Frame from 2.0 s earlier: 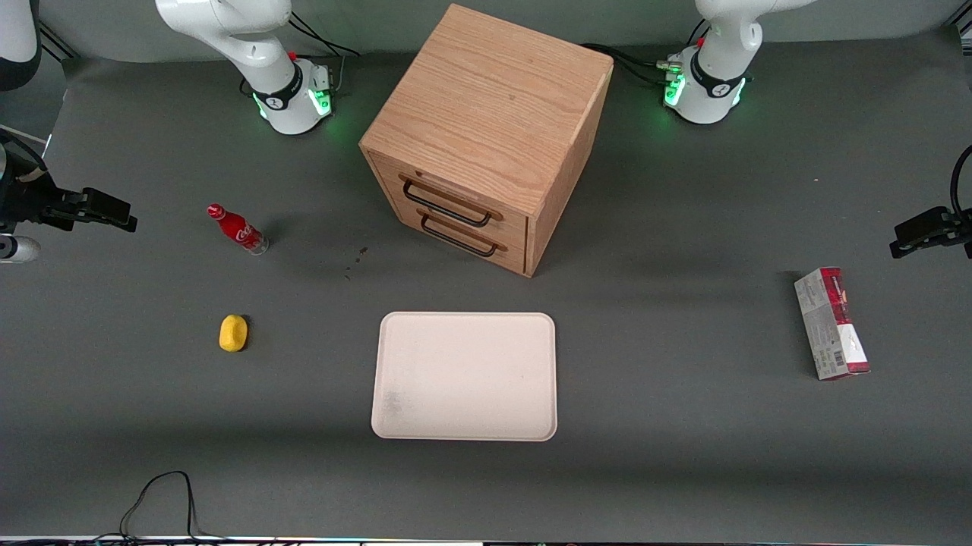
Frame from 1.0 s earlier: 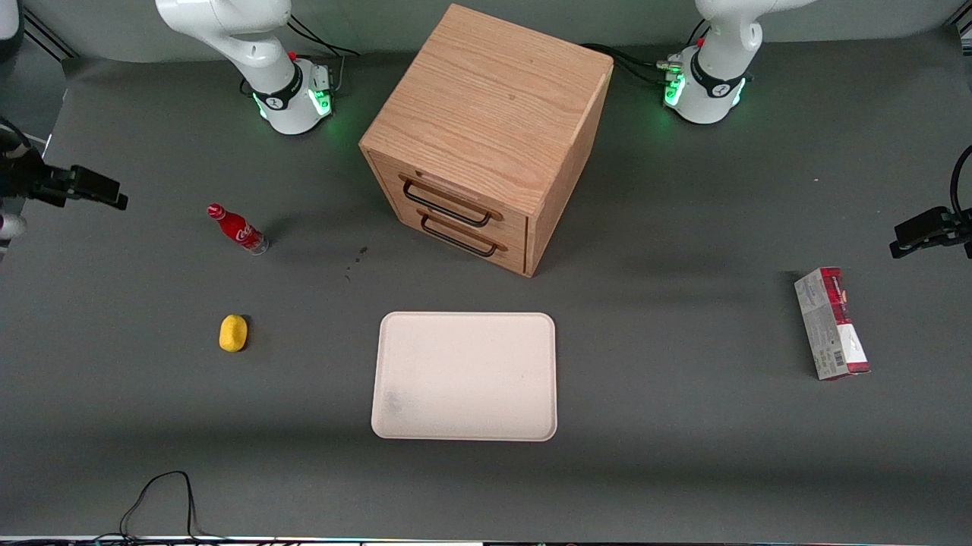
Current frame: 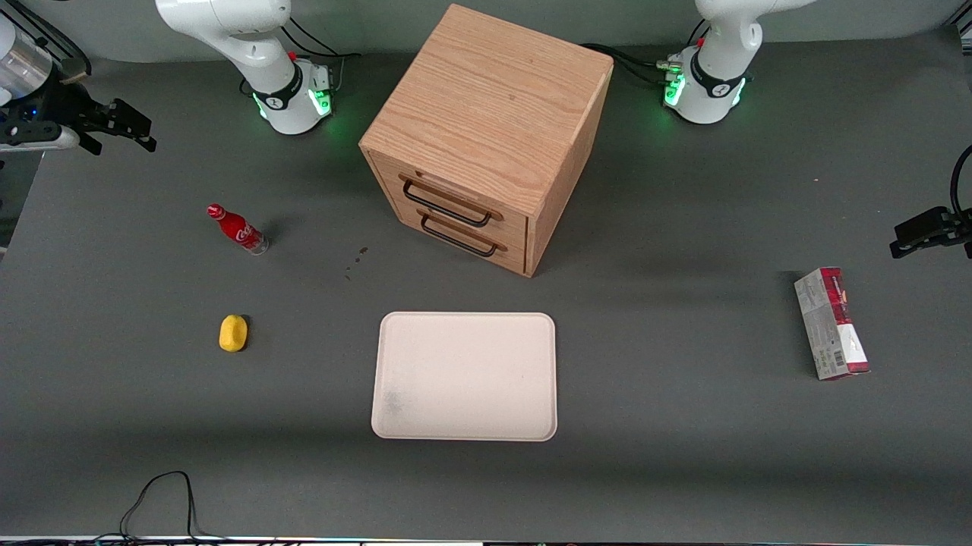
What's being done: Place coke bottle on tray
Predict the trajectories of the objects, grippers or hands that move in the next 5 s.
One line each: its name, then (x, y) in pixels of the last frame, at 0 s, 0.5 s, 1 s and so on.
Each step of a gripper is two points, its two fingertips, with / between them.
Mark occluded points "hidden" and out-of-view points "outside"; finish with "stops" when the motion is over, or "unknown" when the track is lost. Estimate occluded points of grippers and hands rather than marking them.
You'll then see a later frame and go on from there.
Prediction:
red coke bottle: (238, 229) (238, 229) (238, 229) (238, 229) (238, 229) (238, 229) (238, 229) (238, 229) (234, 231) (227, 234) (206, 232)
gripper: (102, 151)/(152, 148) (147, 184)/(192, 181) (172, 205)/(214, 201) (188, 210)/(228, 207) (195, 213)/(234, 210) (197, 218)/(236, 215) (200, 217)/(239, 213) (206, 214)/(238, 211) (212, 217)/(232, 215) (215, 218)/(228, 217) (174, 220)/(189, 218)

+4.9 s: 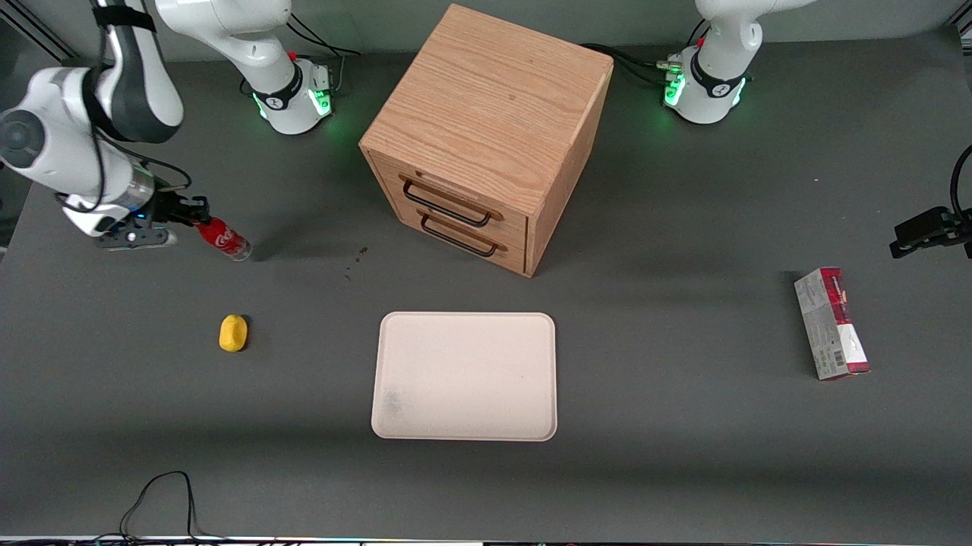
red coke bottle: (222, 237) (165, 221) (147, 238) (161, 276) (251, 339) (337, 348) (384, 366) (393, 386) (396, 396) stops
gripper: (193, 222)/(207, 221) (127, 206)/(144, 204) (84, 187)/(103, 185) (108, 258)/(128, 253) (220, 334)/(239, 325) (335, 330)/(353, 320) (356, 346)/(373, 336) (369, 382)/(383, 373) (376, 388)/(390, 379) (372, 394)/(394, 380) (346, 393)/(391, 367)

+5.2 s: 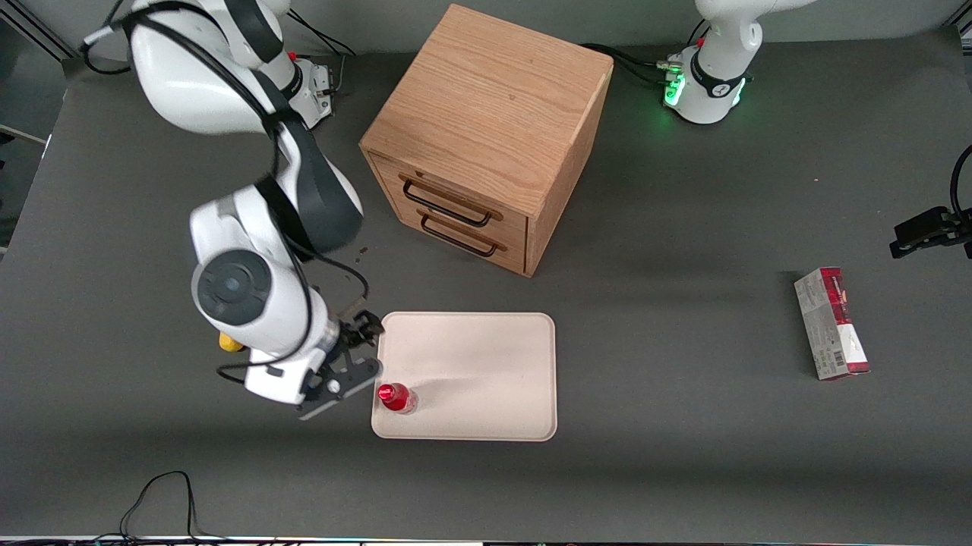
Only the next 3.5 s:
gripper: (321, 370)/(370, 343) (216, 303)/(276, 279) (115, 278)/(182, 263) (57, 234)/(121, 229) (52, 231)/(115, 228) stops

